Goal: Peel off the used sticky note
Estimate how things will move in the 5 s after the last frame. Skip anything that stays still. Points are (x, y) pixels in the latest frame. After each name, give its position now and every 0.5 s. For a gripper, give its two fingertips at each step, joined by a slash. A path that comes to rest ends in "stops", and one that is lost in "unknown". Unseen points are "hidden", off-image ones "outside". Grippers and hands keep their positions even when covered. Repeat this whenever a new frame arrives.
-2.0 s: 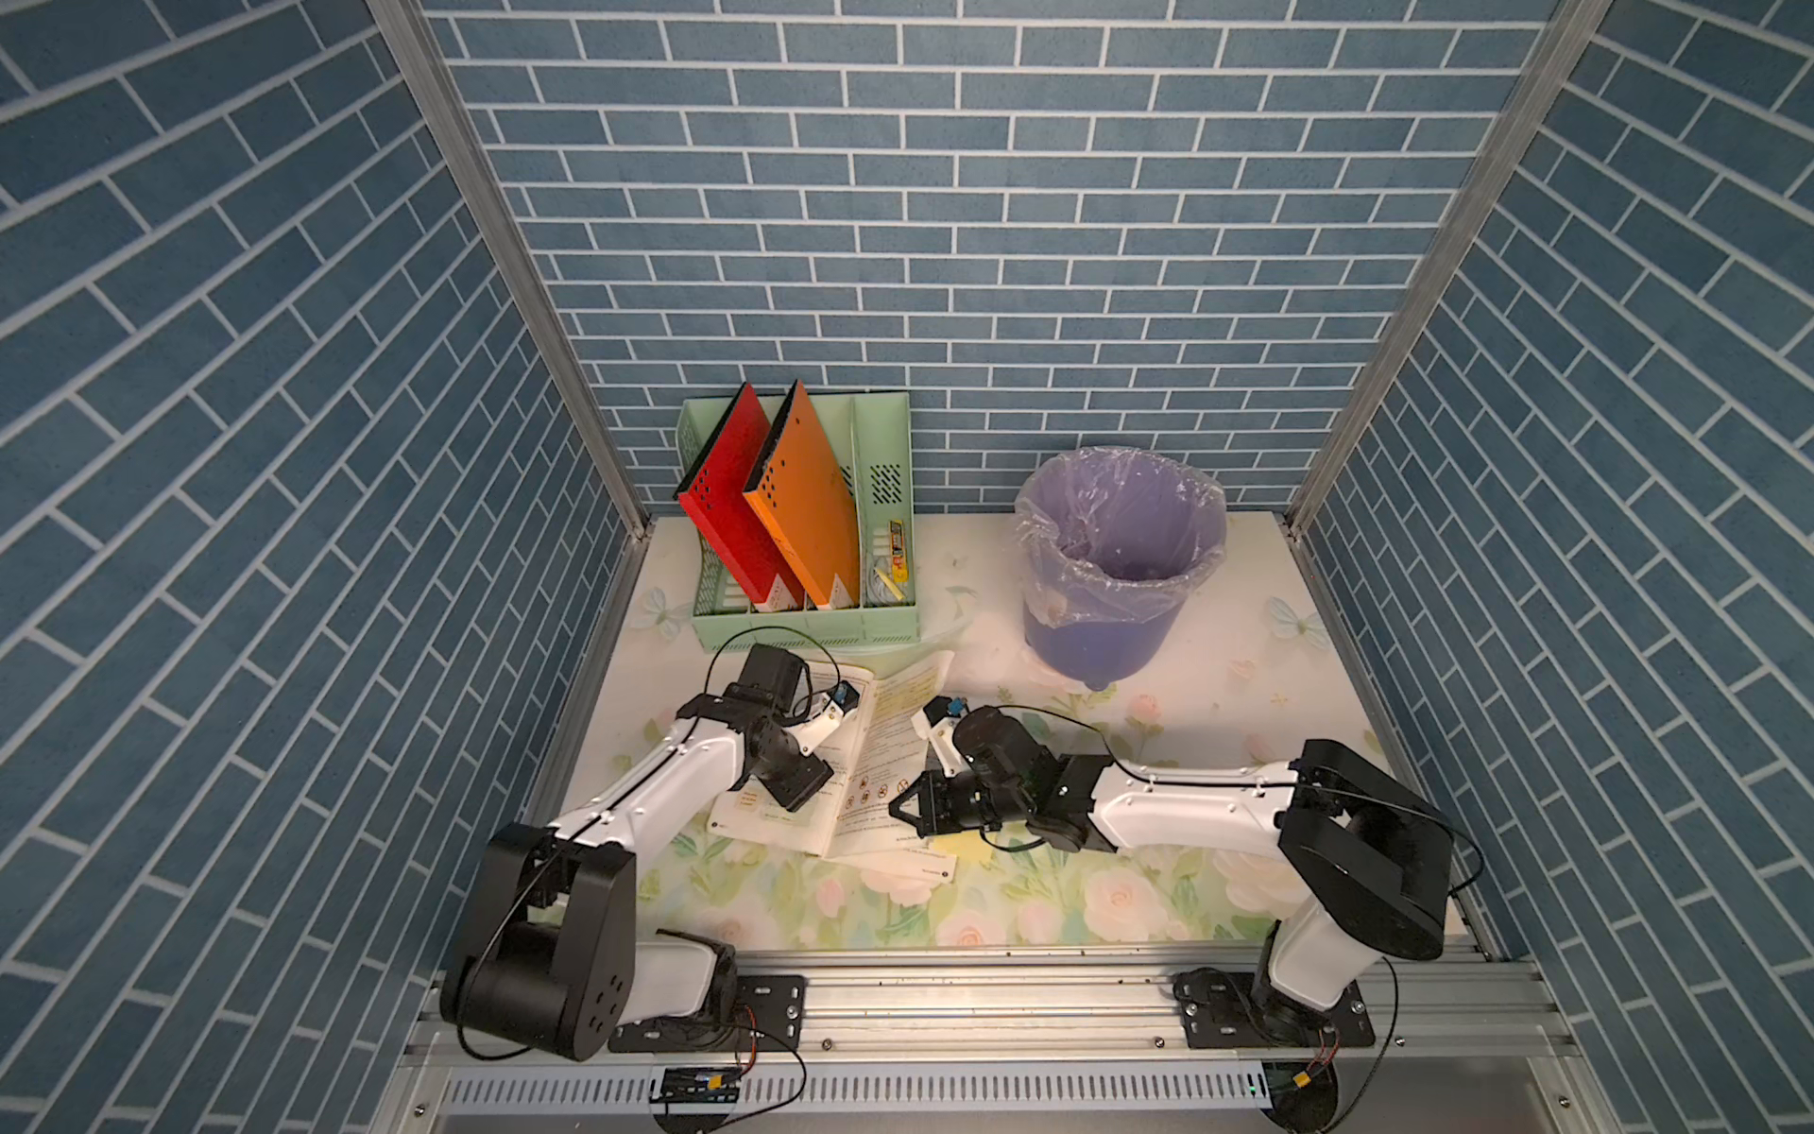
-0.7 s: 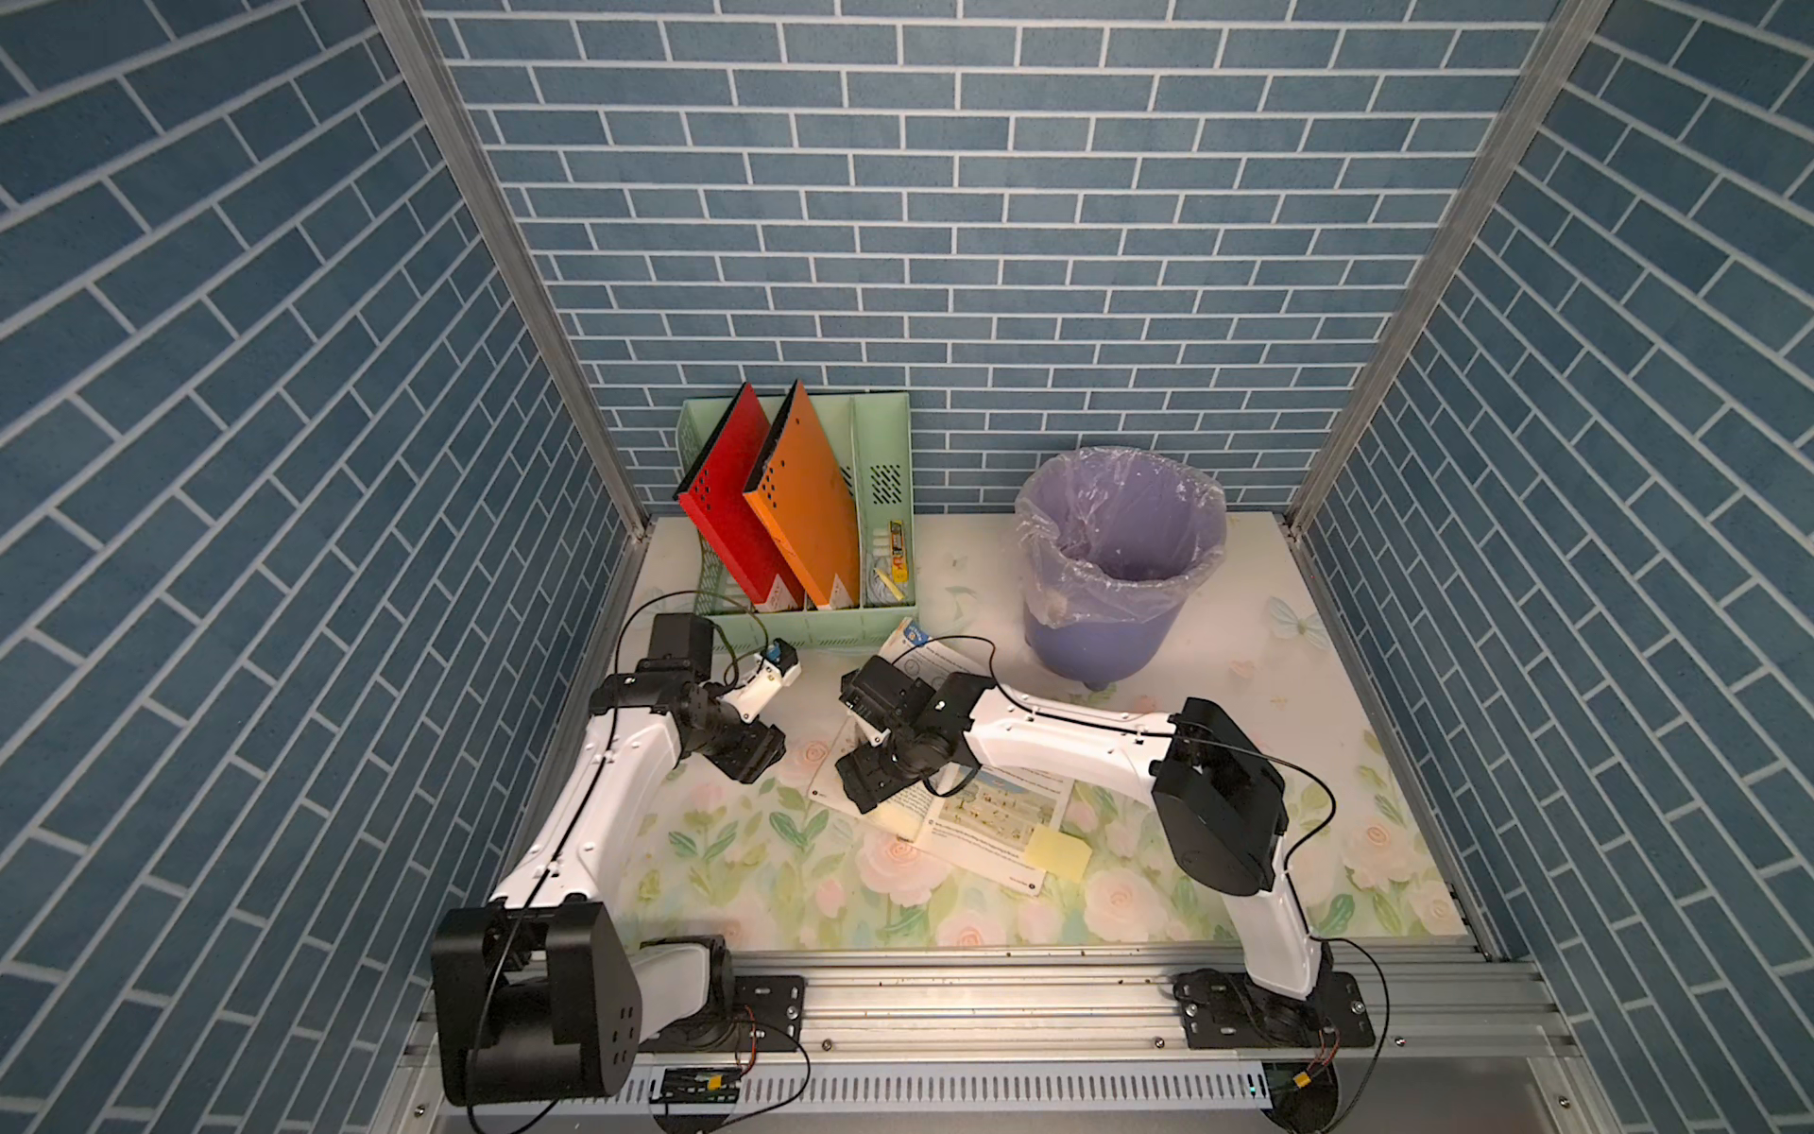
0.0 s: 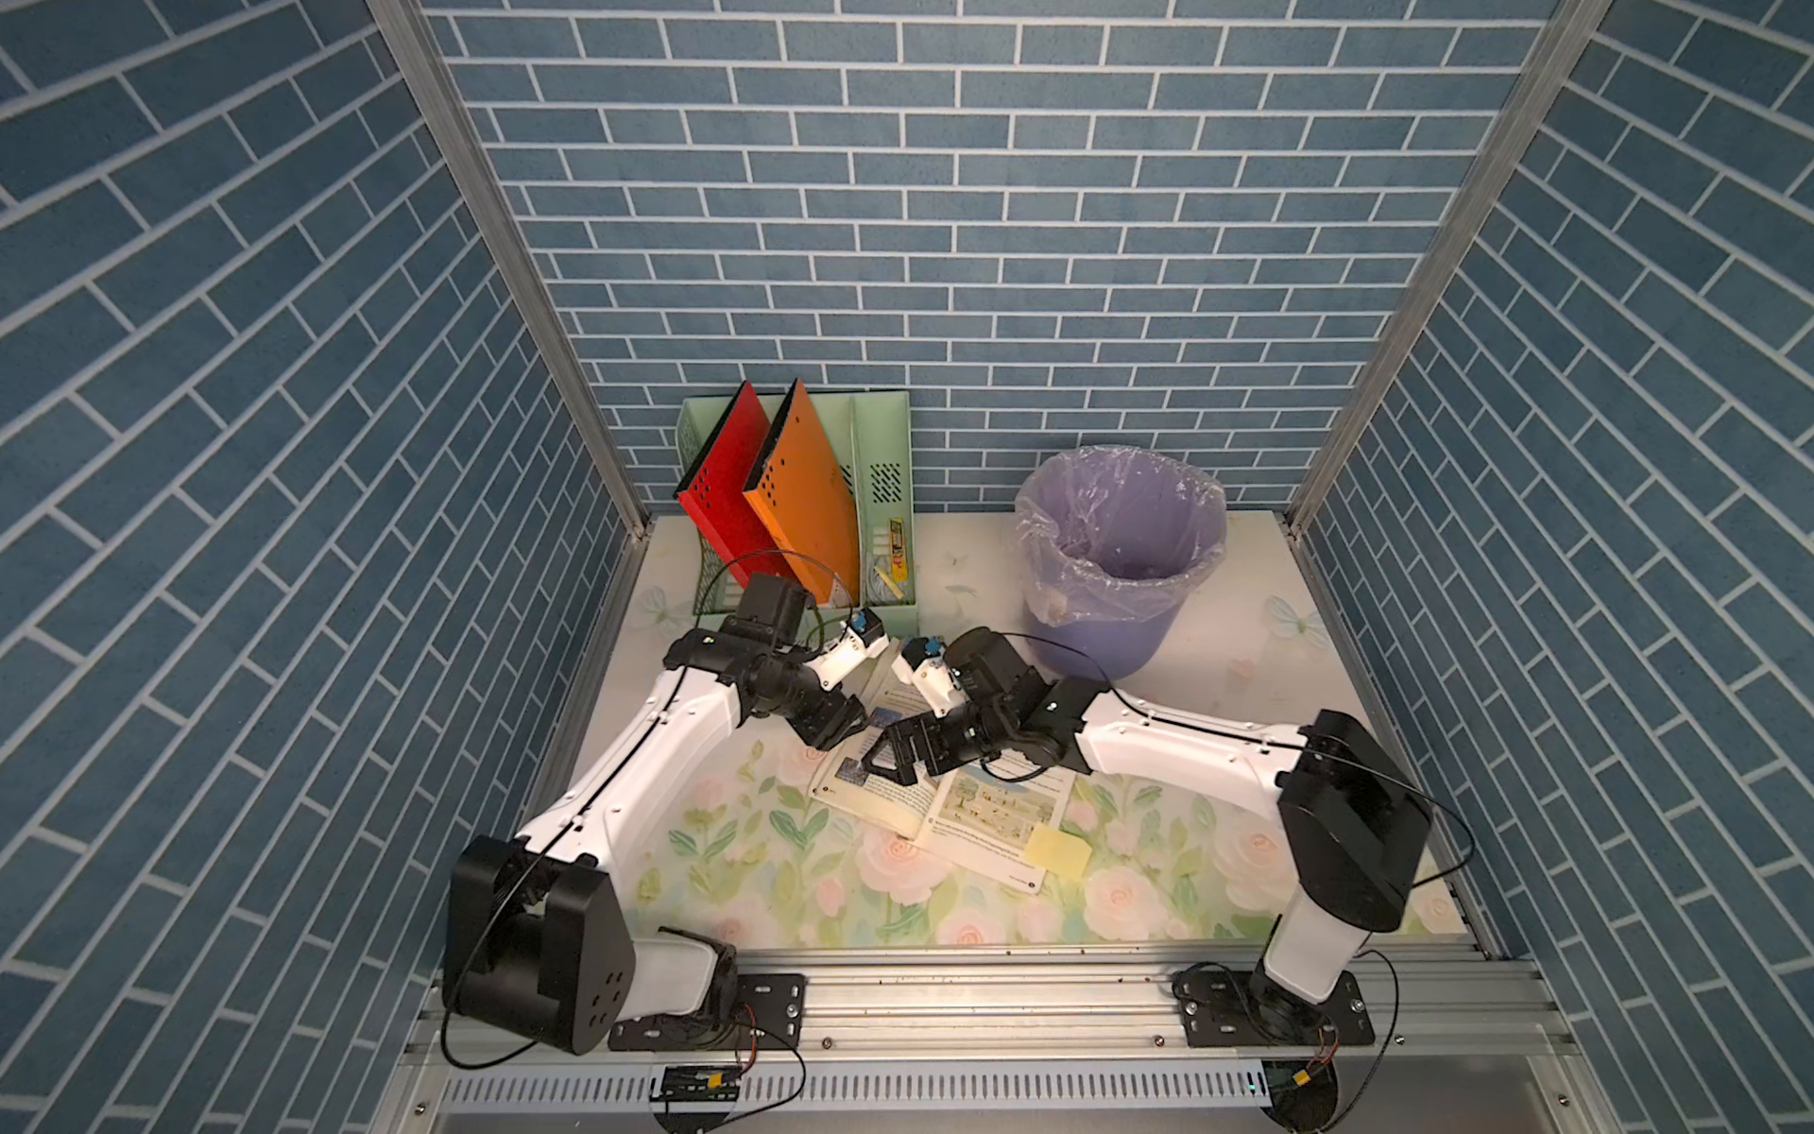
English textbook: (949, 765) (949, 765) (941, 763) (881, 757) stops
yellow sticky note: (1057, 850) (1057, 850) (1047, 840) (984, 825) (978, 828) (978, 828) (978, 828) (978, 828) (978, 828) (974, 827) (961, 804)
robot's left gripper: (837, 694)/(865, 726) (961, 722)/(979, 757) (957, 753)/(974, 789) (929, 781)/(945, 821) (935, 767)/(951, 802) (960, 742)/(976, 772) stops
robot's right gripper: (863, 768)/(913, 750) (1035, 791)/(1086, 796) (1039, 781)/(1077, 787) (962, 759)/(995, 757) (1014, 828)/(1045, 829) (988, 827)/(1012, 830) (975, 820)/(981, 819) (975, 823)/(977, 823) (962, 833)/(964, 833) (953, 848)/(955, 847) (936, 816)/(938, 814)

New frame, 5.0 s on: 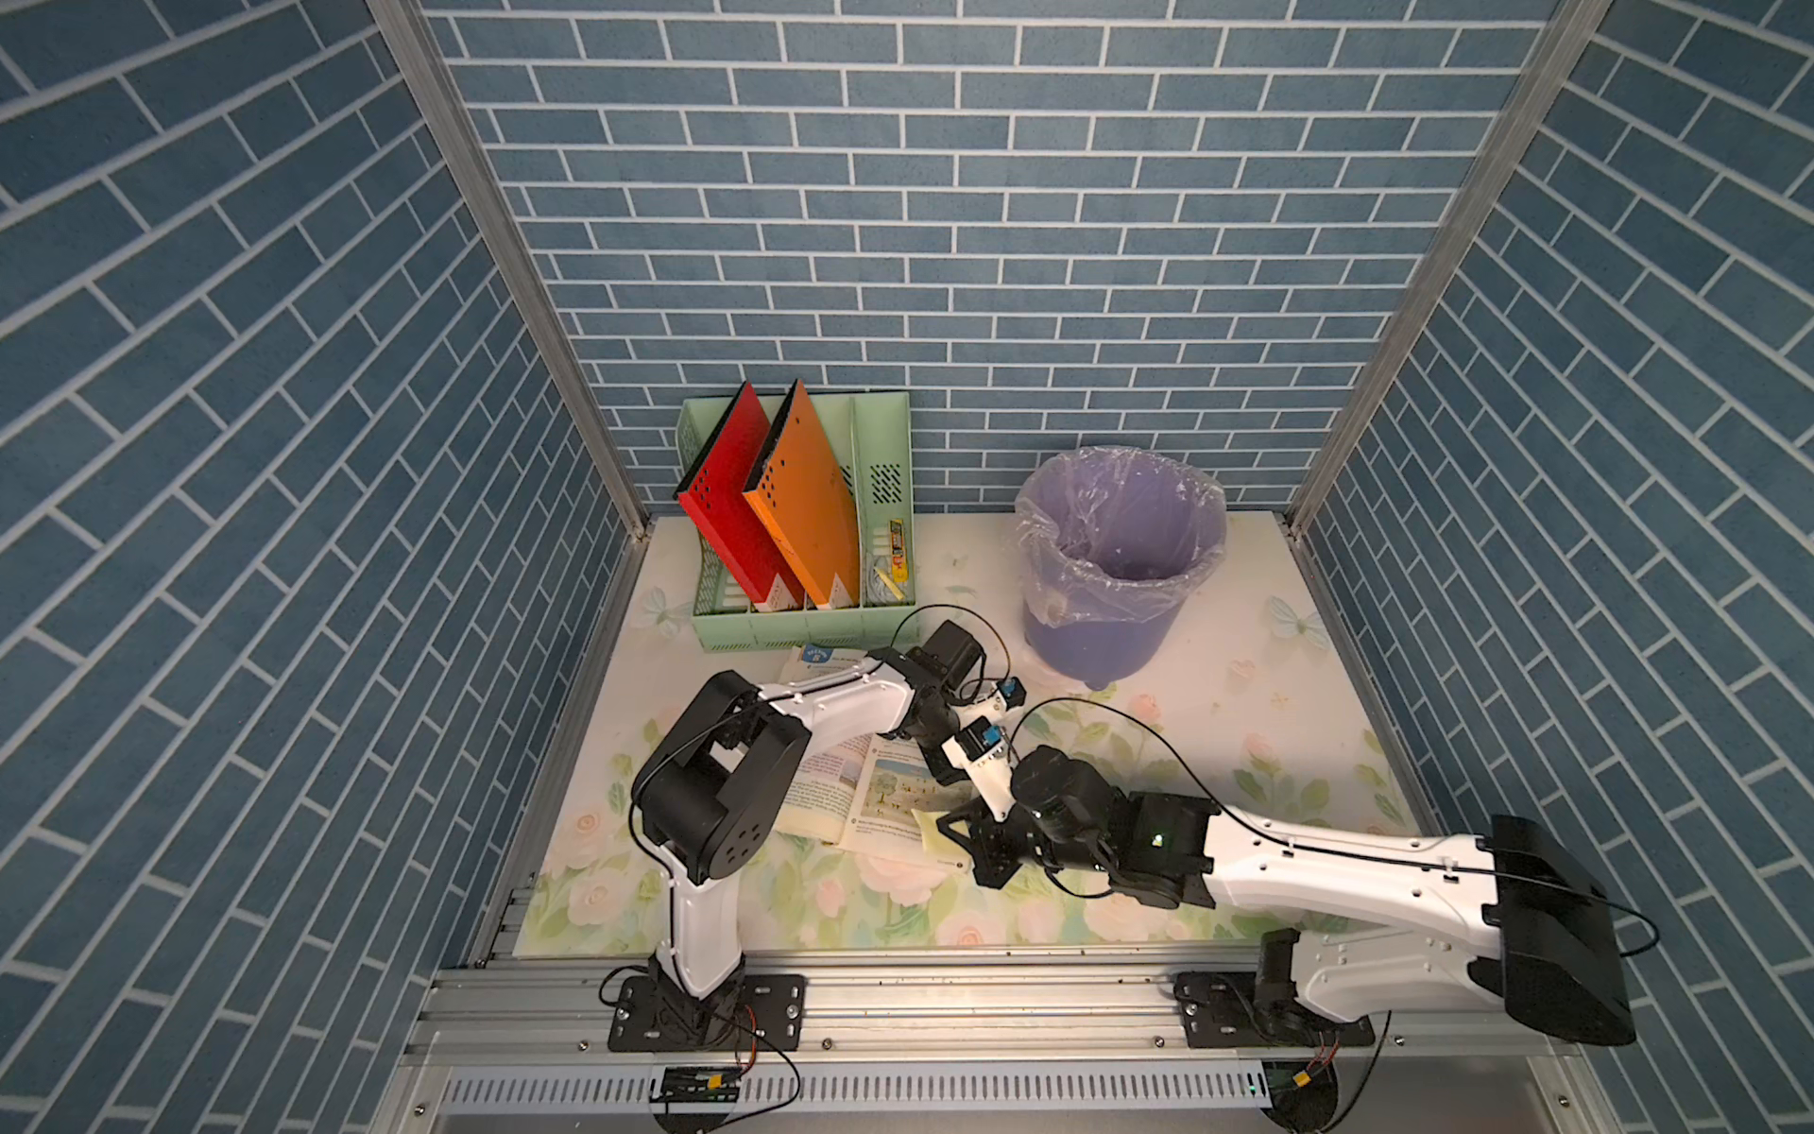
yellow sticky note: (961, 822) (964, 661) hidden (1077, 541) hidden hidden hidden hidden hidden hidden hidden
robot's left gripper: (957, 739)/(974, 774) (906, 678)/(935, 717) (813, 676)/(856, 718) (788, 676)/(834, 714) (762, 678)/(811, 710) (696, 719)/(742, 732) (733, 742)/(773, 741) (751, 721)/(789, 719) (782, 713)/(819, 716) (804, 716)/(841, 722) (845, 739)/(870, 746)
robot's right gripper: (938, 826)/(940, 825) (1074, 510)/(1077, 510) (1115, 481)/(1118, 481) (1091, 496)/(1156, 493) (1094, 498)/(1167, 493) (942, 667)/(1014, 649) (933, 766)/(992, 769) (928, 761)/(980, 769) (928, 769)/(980, 776) (908, 760)/(956, 766) (901, 761)/(945, 767)

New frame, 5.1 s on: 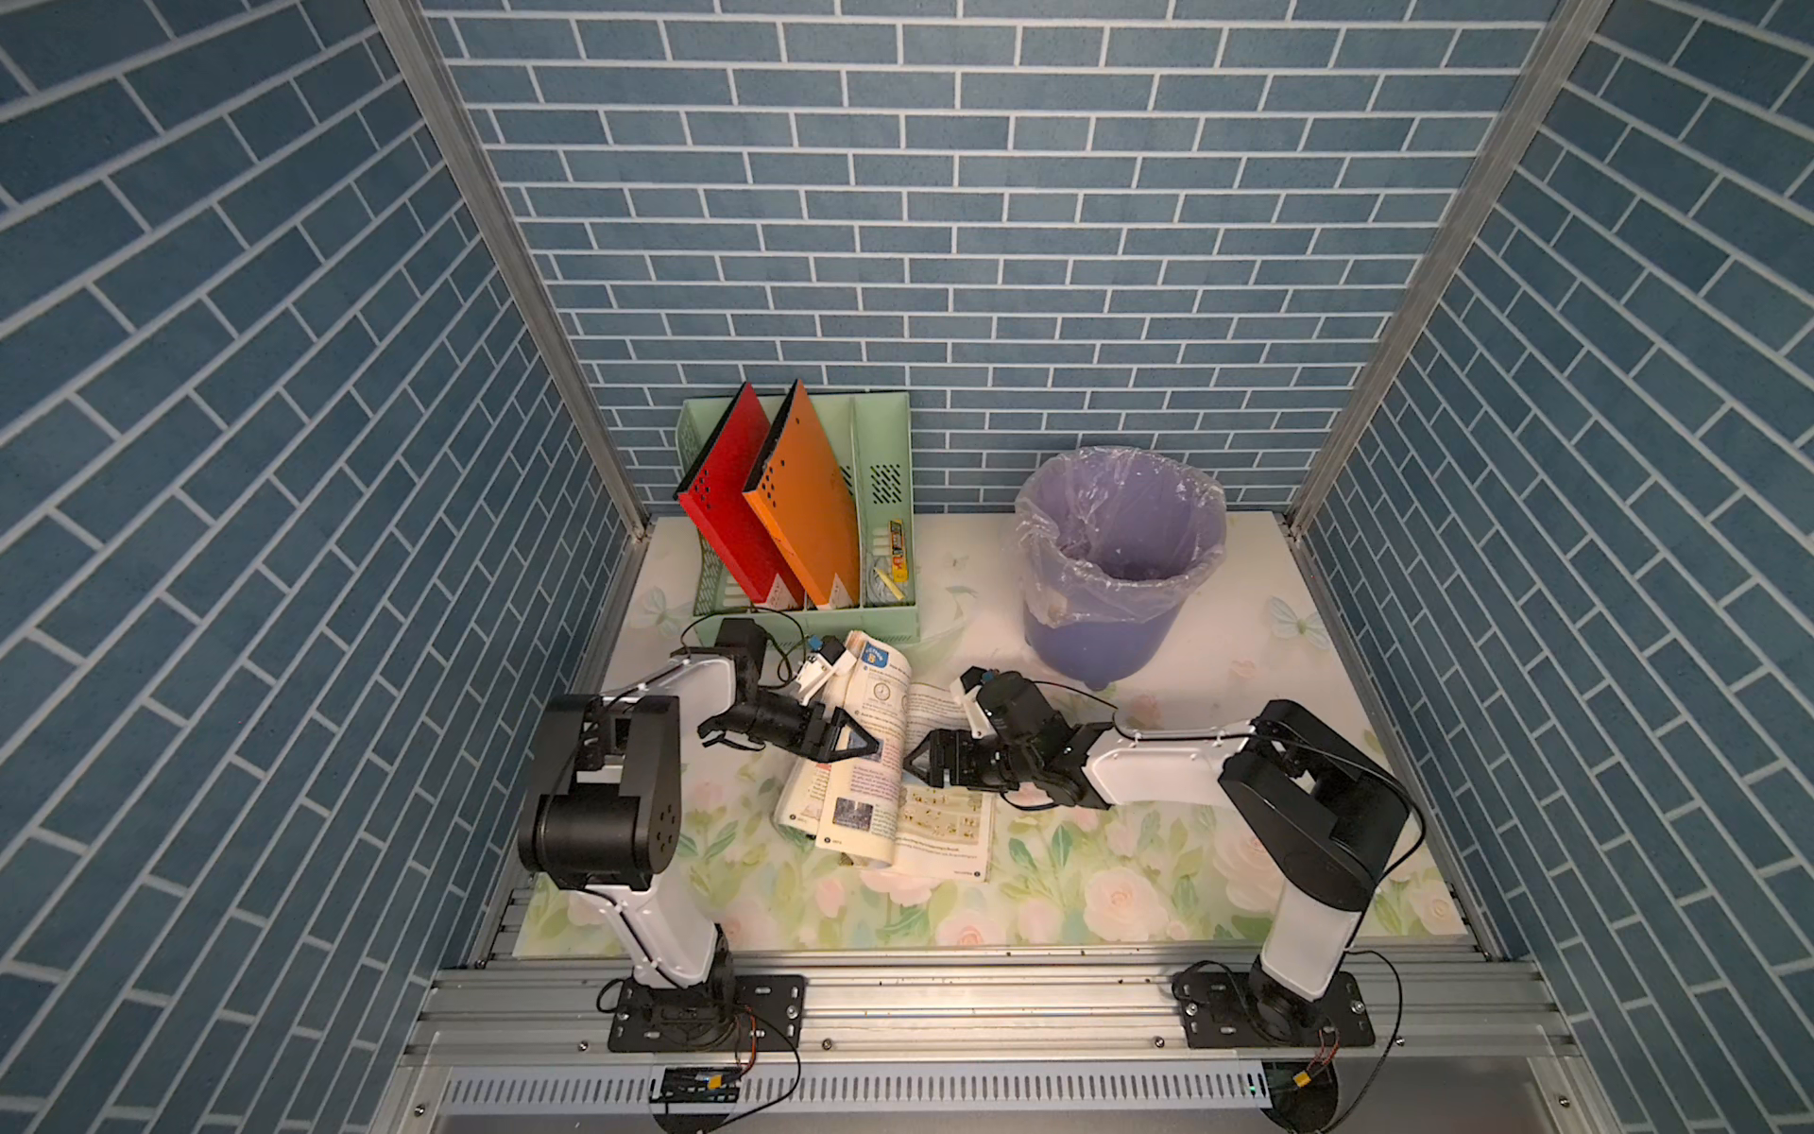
English textbook: (893, 760) (918, 763) (928, 772) (930, 777) stops
robot's left gripper: (853, 740)/(876, 748) (896, 726)/(915, 748) (914, 732)/(933, 758) (880, 749)/(906, 773) (851, 758)/(872, 777) (859, 767)/(878, 784) (866, 774)/(881, 790) (870, 765)/(887, 786) (817, 693)/(865, 732) (716, 685)/(781, 701) (700, 692)/(769, 693)
robot's right gripper: (905, 764)/(949, 769) (918, 765)/(960, 771) (979, 758)/(1022, 768) (983, 767)/(1022, 775) (958, 752)/(975, 753) (984, 766)/(1019, 766) (985, 763)/(996, 763) (992, 775)/(1014, 774) (1000, 734)/(1063, 733) (1183, 673)/(1261, 699) (1285, 727)/(1363, 772)

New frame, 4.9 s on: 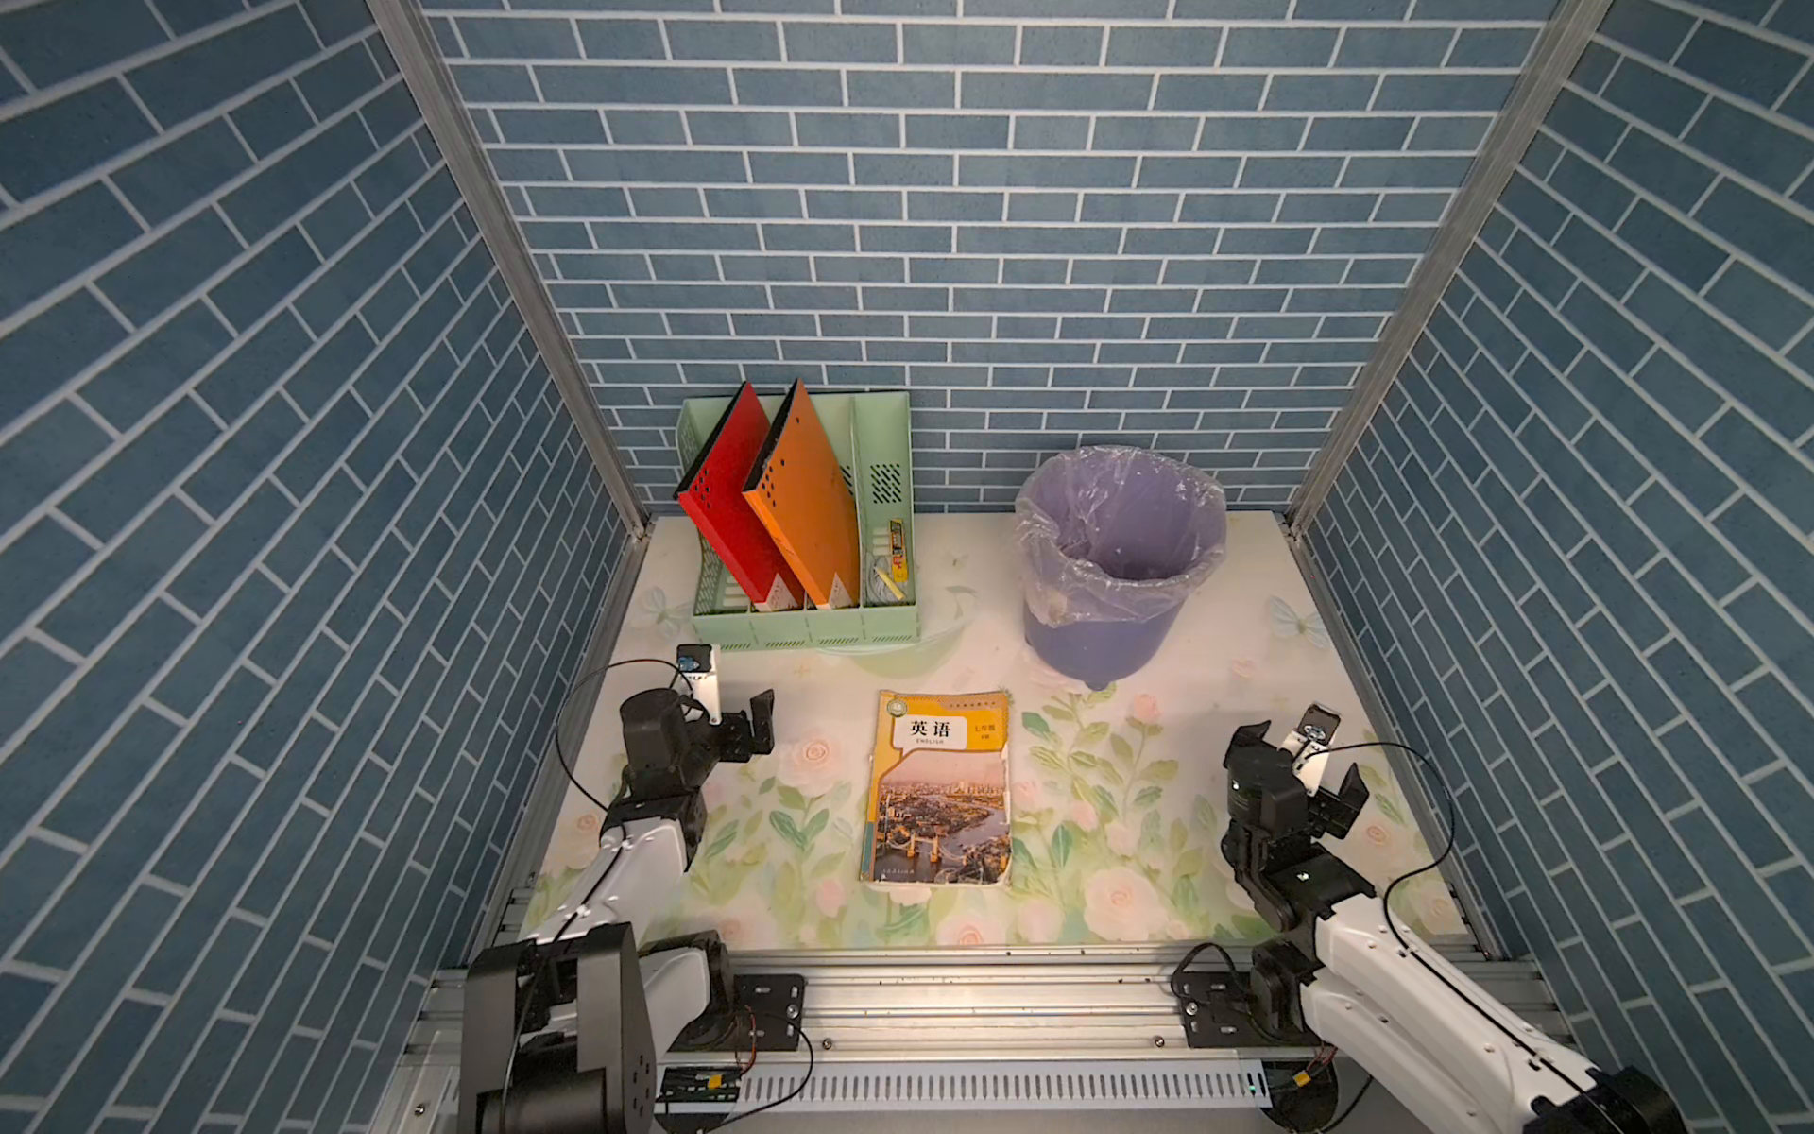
robot's left gripper: (701, 693)/(770, 695) (700, 678)/(768, 677) (692, 683)/(765, 677) (695, 660)/(767, 654) (698, 663)/(770, 658) (698, 663)/(770, 658) (698, 663)/(770, 658) (698, 663)/(770, 658) (700, 686)/(772, 683) (697, 661)/(769, 656) (698, 663)/(770, 658)
robot's right gripper: (1269, 726)/(1349, 766) (1279, 700)/(1354, 739) (1213, 683)/(1291, 695) (1210, 659)/(1285, 667) stops

